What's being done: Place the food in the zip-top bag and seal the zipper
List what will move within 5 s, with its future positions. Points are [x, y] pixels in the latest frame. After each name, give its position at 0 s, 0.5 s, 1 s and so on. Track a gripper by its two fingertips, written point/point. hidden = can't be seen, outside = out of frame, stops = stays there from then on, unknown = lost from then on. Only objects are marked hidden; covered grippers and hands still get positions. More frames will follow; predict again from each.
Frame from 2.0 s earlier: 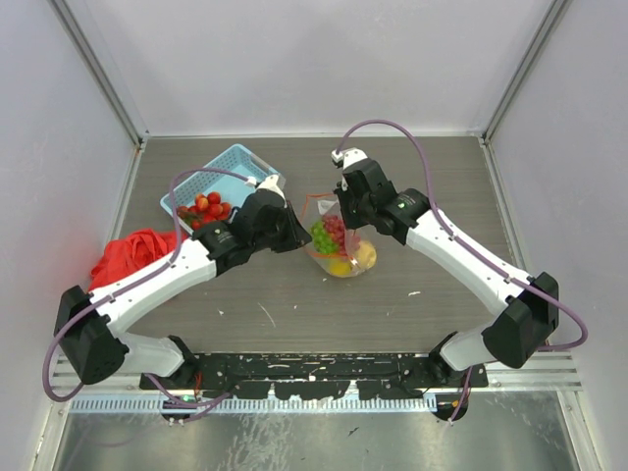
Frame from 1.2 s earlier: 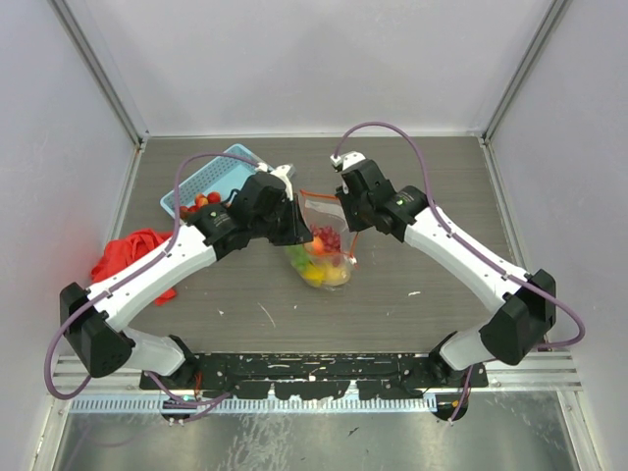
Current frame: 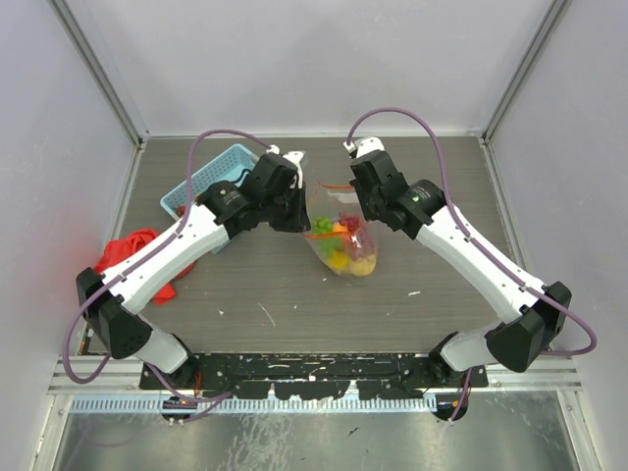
bunch of red lychees with leaves: [205, 216] [205, 216] [205, 216] [205, 216] [205, 216] [208, 215] [213, 214] [212, 215] [212, 199] [249, 204] [286, 216]
yellow starfruit: [338, 259] [345, 263] stops
pale yellow round fruit: [362, 264] [372, 260] [376, 256] stops
robot's left gripper: [308, 225]/[309, 225] [303, 225]/[310, 225] [247, 209]/[266, 204] [183, 203]/[202, 188] [167, 207]/[182, 193] [178, 206]/[186, 198] [185, 207]/[189, 203] [189, 197]/[191, 196] [193, 177]/[195, 176] [230, 175]/[232, 175] [277, 191]/[279, 191]
robot's right gripper: [373, 203]/[374, 203] [371, 206]/[371, 206] [368, 206]/[368, 205] [366, 206]/[367, 206] [365, 207]/[365, 207] [365, 207]/[365, 207] [364, 207]/[364, 207] [363, 208]/[363, 207] [360, 207]/[360, 207] stops

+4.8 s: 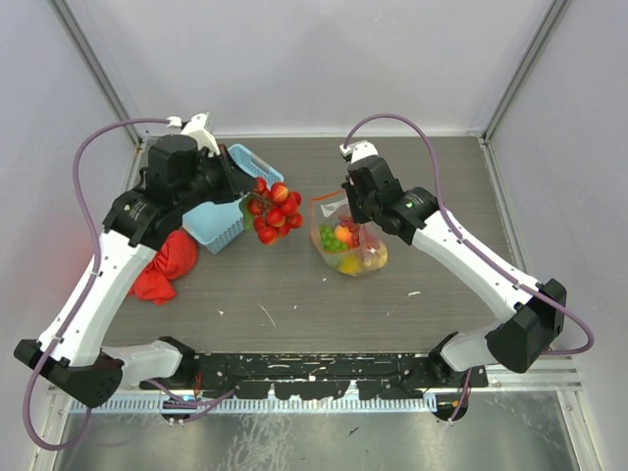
bunch of red lychees with leaves: [273, 211] [304, 221] [324, 228] [326, 231] [331, 240] [333, 241] [327, 236] [324, 236] [329, 245] stops
robot's left gripper: [254, 181]/[256, 181] [300, 197]/[302, 197] [311, 197]/[313, 197] [318, 200]/[320, 200] [334, 210]/[336, 210] [333, 214]/[335, 214] [321, 205]/[323, 206] [320, 212]/[322, 212] [324, 224]/[339, 230] [292, 222]/[314, 225] [300, 249]/[310, 249]
robot's right gripper: [357, 207]/[357, 207] [356, 207]/[356, 207] [354, 209]/[354, 209] [351, 210]/[351, 210] [348, 212]/[348, 211] stops

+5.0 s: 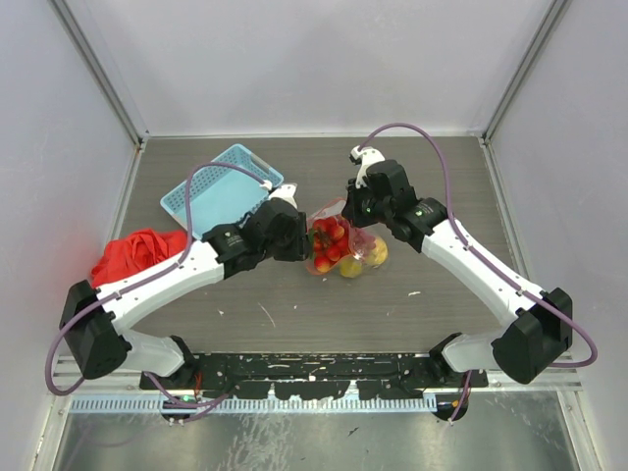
clear zip-top bag with orange zipper: [343, 240] [334, 239] [325, 238] [321, 244] [317, 249] stops
bunch of red lychees with leaves: [329, 244] [325, 245] [321, 245] [317, 251] [312, 256] [311, 259] [310, 262] [309, 262] [310, 258] stops
green grape bunch: hidden hidden [295, 258] [293, 266] [291, 273] [295, 277] [300, 280] [300, 281] [298, 278] stops
purple grape bunch: [360, 241] [350, 249] [340, 256] [339, 255] [339, 254] [337, 255] [336, 256] [335, 256] [333, 254] stops
yellow starfruit: [350, 266] [337, 272] [323, 278] [328, 280] [333, 283] [333, 283] [333, 283] [332, 283] stops
pale yellow round fruit: [375, 252] [357, 261] [340, 270] stops
robot's left gripper: [299, 248]/[311, 248] [308, 250]/[309, 250] [312, 233]/[313, 233] [311, 236]/[312, 236] [304, 244]/[305, 244] [302, 246]/[303, 246] [296, 251]/[297, 251] [292, 249]/[293, 249] stops
robot's right gripper: [345, 213]/[345, 213] [345, 213]/[346, 213] [351, 210]/[354, 210] [350, 205]/[358, 202] [312, 221]/[319, 217] [297, 234]/[299, 233] [280, 244]/[281, 243] [286, 242]/[291, 240] [315, 221]/[324, 216] [348, 245]/[361, 234] [341, 255]/[352, 242]

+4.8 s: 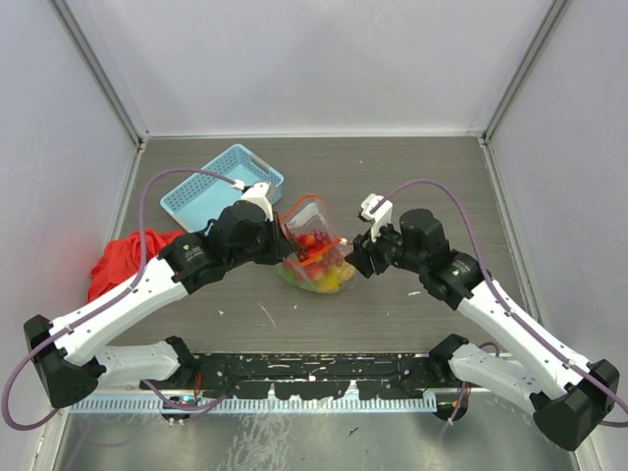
clear zip-top bag with orange zipper: [315, 248] [315, 247] [315, 245] [317, 246] [322, 247] [323, 249] [323, 252] [324, 255] [325, 257] stops
green grape bunch: [296, 277] [298, 277] [299, 278] [302, 278] [307, 279] [309, 280] [310, 282] stops
pale yellow round fruit: [343, 270] [344, 267] [344, 265] [347, 264] [352, 266] [354, 266] [354, 269] [353, 271] [353, 272] stops
robot's left gripper: [291, 246]/[292, 246] [292, 246]/[293, 246] [273, 227]/[283, 226] [258, 214]/[280, 213] [310, 217]/[328, 224] [329, 229]/[341, 238] [340, 236]/[340, 237] [338, 236]/[339, 237] [338, 236]/[339, 237] [337, 233]/[338, 234] [339, 215]/[344, 231]
robot's right gripper: [346, 257]/[357, 244] [338, 251]/[345, 241] [346, 241]/[346, 241] [349, 239]/[350, 238] [349, 237]/[349, 236] [346, 236]/[346, 236] [344, 238]/[348, 233] [344, 243]/[354, 228] [340, 242]/[345, 232] [341, 238]/[341, 238] [343, 240]/[343, 240]

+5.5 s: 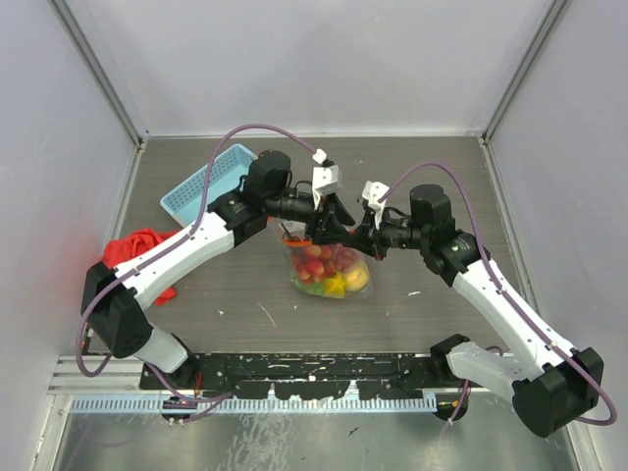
clear zip-top bag with orange zipper: [325, 259] [326, 259] [329, 256] [336, 252] [350, 242] [363, 237] [373, 234] [369, 226] [369, 222] stops
bunch of red lychees with leaves: [313, 261] [317, 262] [319, 261] [329, 256] [339, 248] [350, 243] [359, 239] [352, 225] stops
green grape bunch: [311, 287] [316, 287] [321, 285] [341, 279] [350, 273] [359, 268] [364, 265] [365, 257] stops
purple grape bunch: [344, 258] [346, 258] [347, 253] [356, 242] [370, 235] [382, 231] [391, 229] [381, 222] stops
yellow starfruit: [334, 286] [338, 285] [344, 281] [362, 269] [375, 261] [387, 256] [394, 254] [394, 242] stops
pale yellow round fruit: [356, 278] [359, 276] [363, 268] [376, 253] [388, 244] [398, 240] [405, 239] stops
robot's left gripper: [355, 225]/[355, 240] [351, 230]/[351, 235] [346, 232]/[346, 234] [327, 227]/[327, 229] [319, 227]/[320, 228] [314, 226]/[315, 227] [310, 225]/[311, 226] [313, 219]/[314, 220] [298, 219]/[311, 222] [253, 194]/[282, 196] [181, 214]/[219, 214]
robot's right gripper: [343, 241]/[344, 241] [344, 241]/[344, 241] [349, 240]/[349, 240] [367, 222]/[367, 222] [387, 213]/[387, 213] [408, 208]/[409, 208] [413, 207]/[414, 207] [396, 198]/[397, 198] [380, 185]/[404, 190] [408, 179]/[442, 185] [438, 207]/[476, 214]

